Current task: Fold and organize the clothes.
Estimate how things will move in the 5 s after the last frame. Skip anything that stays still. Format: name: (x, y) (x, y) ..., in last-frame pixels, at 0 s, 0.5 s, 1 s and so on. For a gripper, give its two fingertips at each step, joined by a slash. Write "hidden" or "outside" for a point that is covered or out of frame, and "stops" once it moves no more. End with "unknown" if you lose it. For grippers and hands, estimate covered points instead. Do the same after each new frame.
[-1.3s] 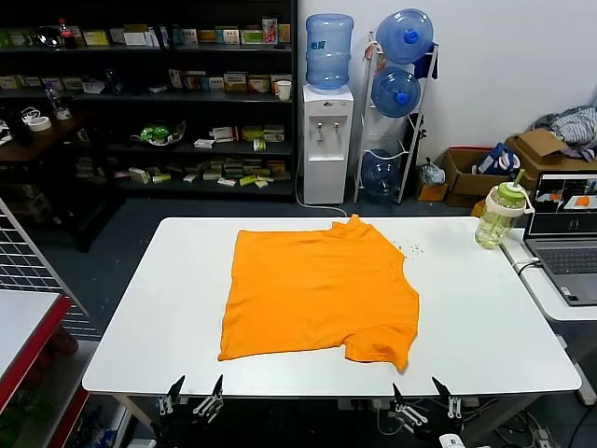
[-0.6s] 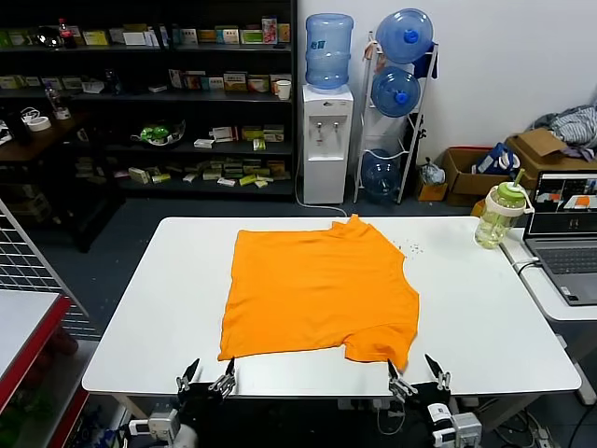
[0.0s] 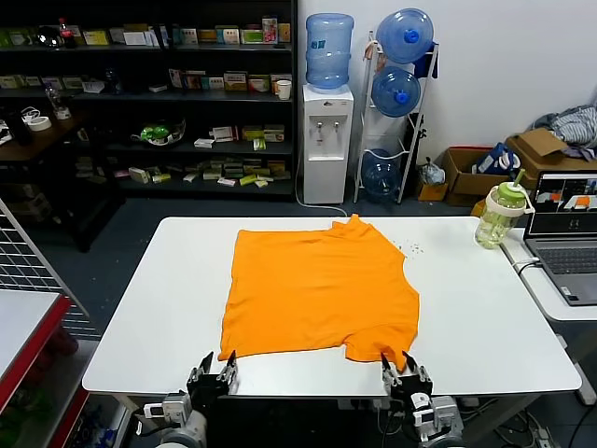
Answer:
orange T-shirt: (320, 291) (321, 301) (322, 310) (323, 314) (322, 298) (322, 291) (323, 290) (323, 289) (323, 289) (323, 289) (322, 294)
robot's left gripper: (209, 351)/(233, 350) (223, 352)/(227, 352) (212, 363)/(214, 363) (212, 361)/(214, 361) (219, 318)/(221, 318) (221, 294)/(223, 293) (212, 300)/(232, 299) (215, 328)/(248, 327) (211, 324)/(243, 321) (223, 323)/(236, 322) (227, 323)/(229, 323)
robot's right gripper: (403, 354)/(384, 356) (395, 358)/(392, 358) (408, 378)/(405, 378) (413, 366)/(410, 367) (410, 308)/(407, 308) (397, 282)/(393, 282) (418, 291)/(394, 295) (436, 325)/(402, 330) (430, 331)/(404, 333) (423, 330)/(417, 331) (425, 330)/(422, 330)

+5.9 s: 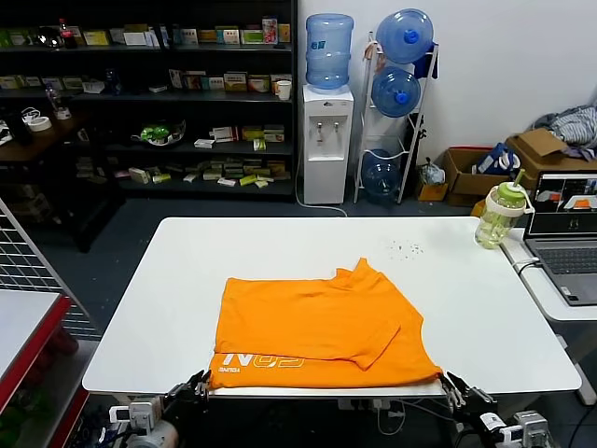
orange T-shirt: (322, 329) (322, 329) (322, 329) (322, 329) (322, 329) (321, 328) (321, 329) (321, 338) (321, 346) stops
robot's left gripper: (204, 369)/(212, 369) (190, 337)/(220, 336) (205, 285)/(235, 282) (210, 281)/(239, 279) (222, 279)/(242, 278) (232, 277)/(235, 277) (224, 275)/(226, 274) (225, 289)/(227, 289) (223, 310)/(226, 310) (207, 329)/(231, 330) (205, 337)/(235, 337)
robot's right gripper: (451, 374)/(440, 375) (458, 325)/(426, 327) (411, 262)/(381, 262) (386, 266)/(358, 266) (373, 272)/(358, 272) (364, 268)/(362, 268) (374, 267)/(372, 267) (391, 291)/(388, 291) (402, 316)/(395, 317) (420, 329)/(391, 332) (427, 334)/(391, 338)

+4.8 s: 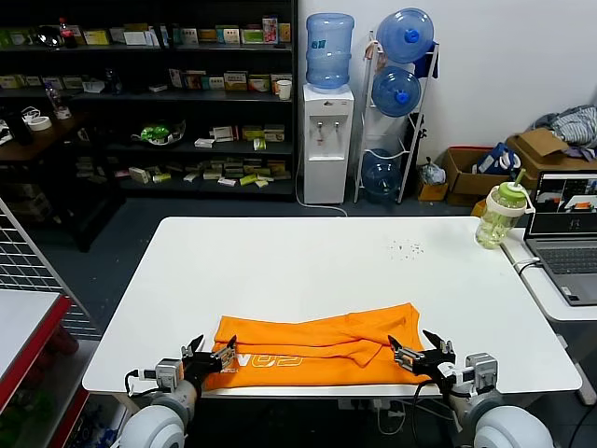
orange T-shirt: (321, 349) (321, 349) (315, 348) (272, 346) (244, 344) stops
robot's left gripper: (203, 334)/(236, 335) (213, 340)/(231, 340) (223, 338)/(226, 338) (189, 330)/(192, 330) (113, 318)/(115, 318) (138, 319)/(141, 319) (232, 321)/(234, 320) (273, 321)/(275, 321) (262, 322)/(279, 317) (184, 329)/(216, 320) (182, 336)/(213, 328)
robot's right gripper: (425, 333)/(390, 338) (426, 334)/(391, 338) (426, 332)/(390, 336) (420, 324)/(384, 327) (411, 317)/(376, 320) (418, 323)/(383, 325) (429, 342)/(393, 343) (429, 345)/(393, 345) (427, 338)/(391, 338) stops

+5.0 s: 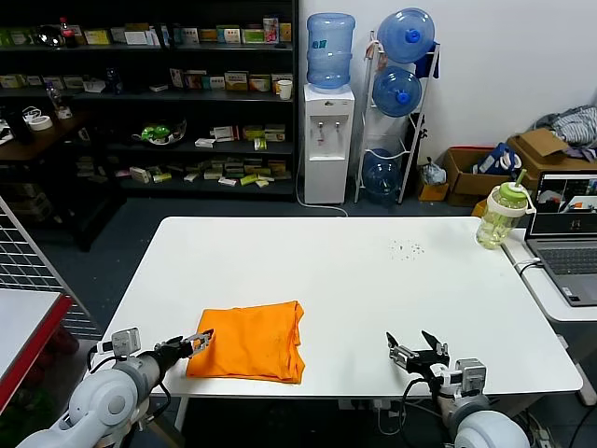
orange T-shirt: (246, 343) (246, 343) (246, 343) (216, 336) (167, 325) (120, 319) (157, 329) (267, 322) (291, 316) (282, 317) (244, 317)
robot's left gripper: (182, 336)/(213, 328) (188, 340)/(213, 334) (199, 337)/(206, 335) (198, 327)/(200, 327) (141, 305)/(143, 305) (80, 297)/(83, 297) (159, 312)/(161, 312) (294, 307)/(296, 307) (335, 297)/(337, 296) (318, 299)/(319, 299) (219, 301)/(221, 300)
robot's right gripper: (424, 334)/(388, 335) (423, 336)/(388, 337) (423, 335)/(388, 336) (426, 331)/(390, 332) (430, 322)/(394, 324) (431, 321)/(395, 323) (438, 331)/(401, 331) (453, 346)/(414, 344) (453, 349)/(415, 347) (448, 349)/(410, 347) (428, 340)/(392, 340)

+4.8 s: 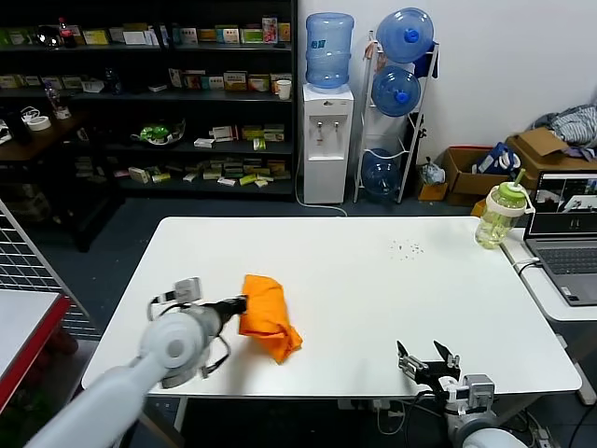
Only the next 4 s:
orange T-shirt: (268, 317) (209, 317) (157, 316) (154, 314) (244, 313) (309, 311) (323, 316) stops
robot's left gripper: (266, 297)/(268, 297) (173, 302)/(175, 302) (121, 285)/(123, 285) (102, 289)/(104, 288) (271, 296)/(272, 296) (351, 294)/(353, 294) (364, 287)/(376, 285) (261, 276)/(289, 272) (183, 294)/(217, 298)
robot's right gripper: (440, 345)/(402, 345) (420, 335)/(384, 336) (417, 332)/(382, 334) (417, 335)/(382, 336) (431, 346)/(394, 344) (440, 352)/(402, 350) (445, 339)/(407, 339) (473, 320)/(433, 324) (493, 326)/(449, 329)

